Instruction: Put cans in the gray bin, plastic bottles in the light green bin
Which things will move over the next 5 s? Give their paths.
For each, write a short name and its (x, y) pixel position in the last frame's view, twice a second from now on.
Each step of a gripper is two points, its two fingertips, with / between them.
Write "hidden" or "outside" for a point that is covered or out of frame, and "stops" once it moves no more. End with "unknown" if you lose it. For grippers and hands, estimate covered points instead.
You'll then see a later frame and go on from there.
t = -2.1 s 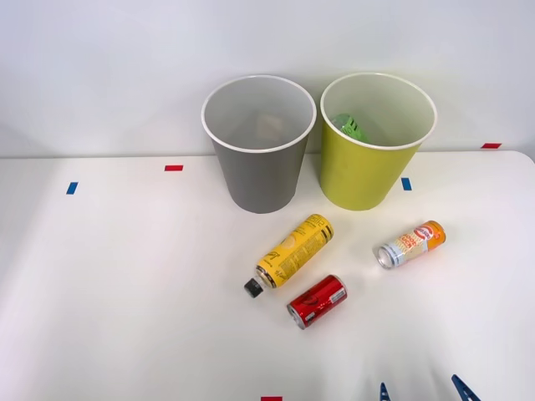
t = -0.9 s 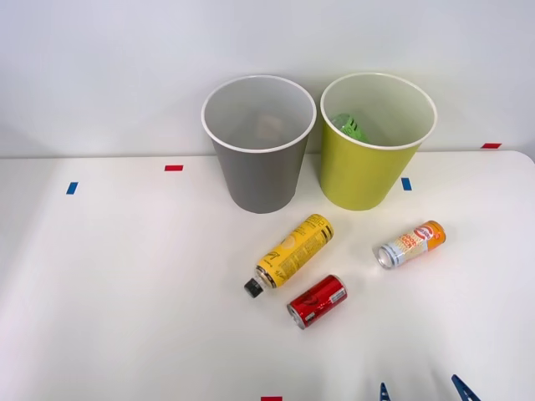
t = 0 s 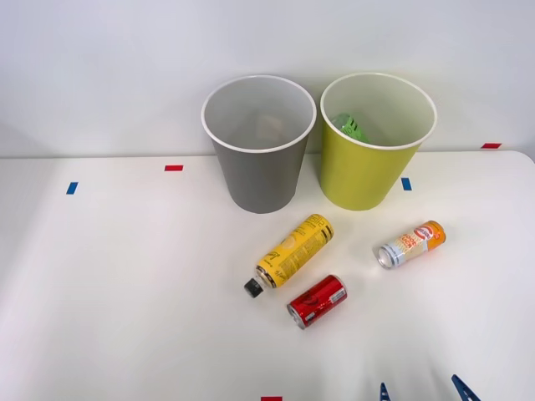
robot's right gripper: (386, 387)/(452, 380) (386, 387)/(452, 380) (386, 387)/(452, 380) (388, 387)/(453, 383) (418, 349)/(481, 358) (424, 314)/(477, 340) (427, 254)/(462, 300) (428, 231)/(455, 279) (423, 222)/(445, 270) (416, 218)/(439, 264) (415, 218)/(440, 262)

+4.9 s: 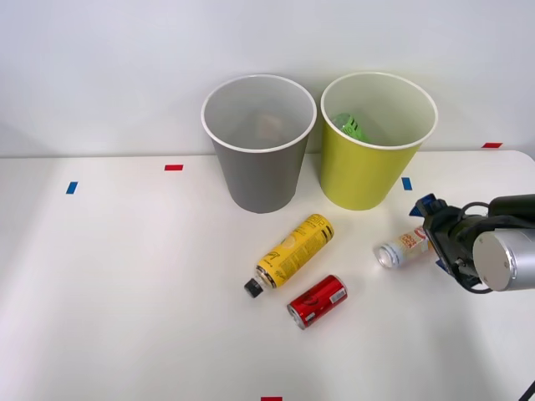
orange and white can: (410, 245) (410, 245) (410, 245) (410, 245) (410, 245) (414, 246) (418, 248) (429, 256) (432, 263) (384, 194) (335, 110)
robot's right gripper: (415, 216)/(439, 261) (408, 218)/(434, 261) (408, 221)/(435, 264) (406, 220)/(433, 263) (406, 220)/(433, 262) (410, 225)/(431, 255) (423, 240)/(423, 240) (430, 243)/(431, 243) (422, 240)/(423, 240) (372, 166)/(373, 166) (323, 75)/(324, 75)

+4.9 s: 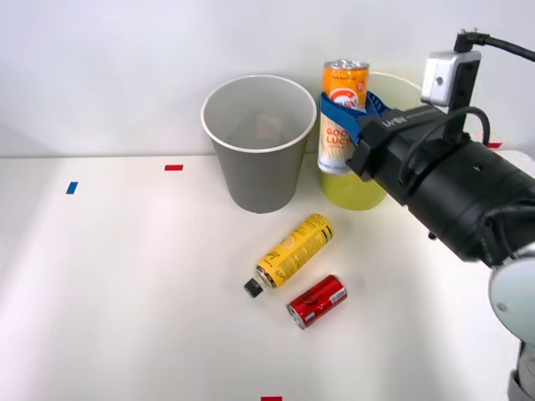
orange and white can: (342, 117) (291, 65) (261, 55) hidden hidden hidden hidden hidden hidden hidden hidden
robot's right gripper: (331, 85)/(332, 85) (282, 39)/(283, 39) (254, 35)/(255, 35) (239, 36)/(240, 36) (217, 30)/(258, 23) (246, 29)/(306, 3) (304, 55)/(367, 25) (372, 126)/(438, 109) (430, 180)/(494, 183) (452, 226)/(514, 242) (455, 232)/(516, 249)

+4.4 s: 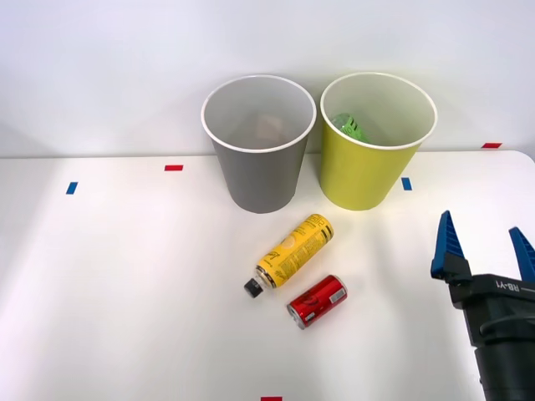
robot's right gripper: (452, 221)/(514, 236) (455, 230)/(517, 247) (446, 246)/(505, 261) (425, 304)/(492, 308) (393, 358)/(459, 357) (383, 362)/(449, 358) stops

